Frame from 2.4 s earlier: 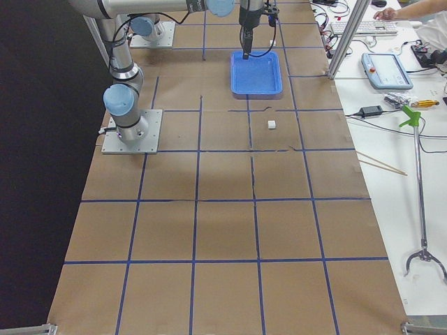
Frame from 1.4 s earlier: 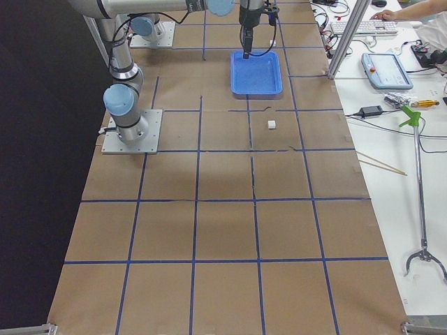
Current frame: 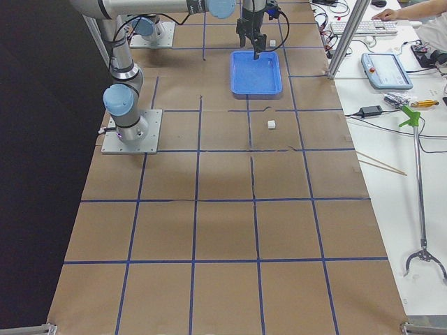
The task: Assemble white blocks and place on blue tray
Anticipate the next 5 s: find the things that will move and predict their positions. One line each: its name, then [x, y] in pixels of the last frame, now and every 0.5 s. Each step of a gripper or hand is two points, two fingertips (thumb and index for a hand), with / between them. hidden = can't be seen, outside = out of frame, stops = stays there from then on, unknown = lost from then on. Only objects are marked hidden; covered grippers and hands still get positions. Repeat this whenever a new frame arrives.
white block: [272, 43] hidden hidden [272, 43] [272, 43] [270, 46] [260, 58] [254, 67] [251, 71] hidden hidden
robot's left gripper: [266, 8]/[269, 18] [275, 25]/[276, 35] [273, 36]/[273, 45] [274, 42]/[273, 46] [276, 39]/[274, 42] [272, 47]/[268, 50] [262, 60]/[256, 62] [256, 69]/[250, 70] [256, 73]/[248, 73] [262, 66]/[246, 67] [258, 37]/[241, 38]
robot's right gripper: [243, 47]/[254, 59] [249, 62]/[269, 68] [257, 80]/[278, 81] [263, 100]/[283, 98] [266, 113]/[284, 110] [264, 120]/[282, 119] [261, 123]/[279, 122] [263, 124]/[277, 123] [269, 124]/[276, 123] [275, 117]/[282, 117] [267, 103]/[274, 103]

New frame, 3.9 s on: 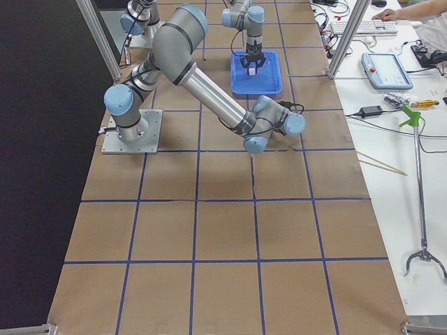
human hand: [378, 19]/[372, 18] [378, 19]/[372, 18] [378, 19]/[372, 18] [378, 19]/[372, 18] [378, 19]/[372, 18] [378, 19]/[372, 18] [379, 18]/[373, 18] [380, 16]/[374, 15] [379, 13]/[374, 10] [380, 12]/[375, 8] [383, 12]/[380, 9]
robot's left gripper: [255, 73]/[248, 73] [262, 68]/[246, 69] [260, 43]/[243, 44] [247, 9]/[230, 10] outside/[231, 2] outside/[234, 2] outside outside stops
robot's right gripper: [269, 124]/[275, 124] [275, 119]/[282, 119] [269, 106]/[276, 106] [257, 89]/[264, 88] [253, 72]/[260, 73] [252, 72]/[259, 72] [251, 76]/[257, 77] stops

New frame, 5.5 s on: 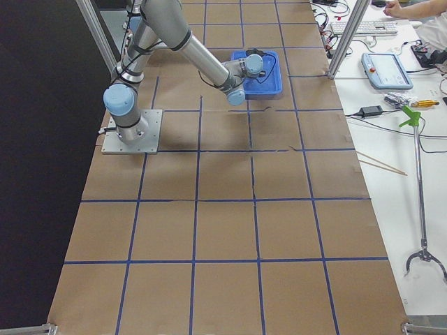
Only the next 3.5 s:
robot's right gripper: [248, 75]/[254, 76] [248, 75]/[255, 76] [247, 75]/[256, 76] [248, 71]/[263, 75] [250, 66]/[265, 75] [249, 63]/[260, 76] [241, 48]/[242, 63] [238, 41]/[237, 54]

